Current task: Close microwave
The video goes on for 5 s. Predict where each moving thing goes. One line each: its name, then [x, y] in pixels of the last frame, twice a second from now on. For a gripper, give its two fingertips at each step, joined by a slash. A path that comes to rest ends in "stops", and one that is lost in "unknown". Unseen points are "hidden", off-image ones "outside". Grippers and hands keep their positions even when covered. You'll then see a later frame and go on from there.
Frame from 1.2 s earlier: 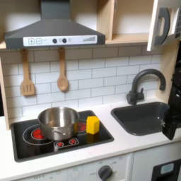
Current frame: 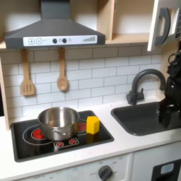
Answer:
white microwave door: [165, 22] [165, 22] [165, 22] [165, 22] [165, 22] [164, 22] [160, 21] [157, 20] [154, 20] [152, 19] [150, 19]
gripper: [165, 124]/outside [164, 113]/[180, 110] [164, 106]/[180, 103] [166, 101]/outside [165, 100]/outside [161, 95]/[177, 92] [153, 93]/[168, 89] [147, 89]/[161, 85] [142, 86]/[156, 82] [138, 84]/[151, 79] [133, 83]/[146, 78]

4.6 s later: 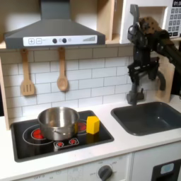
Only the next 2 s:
white microwave door: [151, 19] [149, 19] [148, 19] stops
gripper: [137, 84]/[150, 79] [133, 83]/[146, 78] [130, 82]/[143, 77] [129, 81]/[141, 76] [128, 80]/[140, 75]

